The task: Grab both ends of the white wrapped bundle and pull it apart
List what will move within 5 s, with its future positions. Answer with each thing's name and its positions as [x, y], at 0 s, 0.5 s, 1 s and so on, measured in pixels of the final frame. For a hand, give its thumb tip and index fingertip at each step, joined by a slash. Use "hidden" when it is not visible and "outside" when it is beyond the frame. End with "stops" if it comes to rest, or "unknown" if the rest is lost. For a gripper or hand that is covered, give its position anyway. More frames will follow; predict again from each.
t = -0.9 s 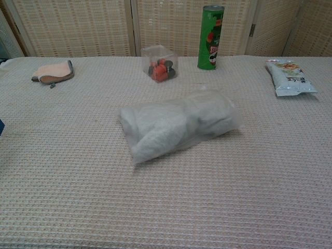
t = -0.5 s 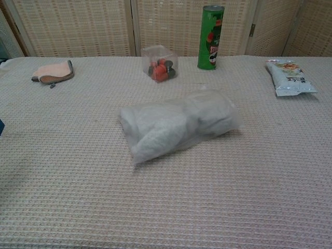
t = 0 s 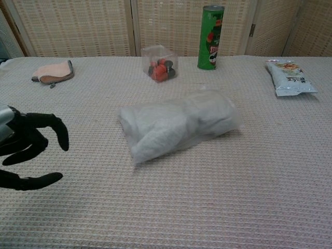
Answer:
translucent plastic bag: [177, 123] [177, 123] [177, 123] [177, 123] [178, 123] [178, 122] [172, 125] [167, 128] [165, 127] stops
light grey garment: [177, 123] [177, 123] [177, 123] [177, 123] [178, 123] [178, 122] [172, 125] [166, 127] stops
left robot hand: [62, 175]/[66, 150] [125, 183]/[130, 158] [135, 179]/[143, 157] [135, 171]/[141, 151] [135, 160]/[139, 149] [134, 151]/[136, 150] [119, 147]/[121, 145] [108, 147]/[111, 145] [106, 143]/[108, 141] [105, 140]/[107, 139] [103, 138]/[106, 137]
right robot hand: outside outside outside outside outside outside outside [282, 133]/[275, 117] [238, 128]/[237, 116] [222, 126]/[220, 116] [218, 126]/[216, 119]

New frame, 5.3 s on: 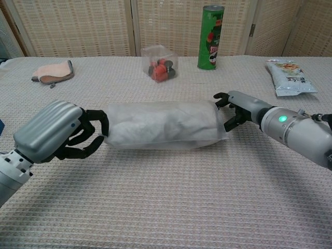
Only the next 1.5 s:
translucent plastic bag: [164, 125] [154, 123] [112, 121] [100, 123]
light grey garment: [165, 125] [177, 125] [242, 119] [270, 122]
left robot hand: [103, 137]/[105, 135] [84, 128]/[87, 126] [41, 118]/[43, 117] [30, 131]/[23, 125]
right robot hand: [216, 127]/[214, 121] [242, 108]/[241, 103] outside outside

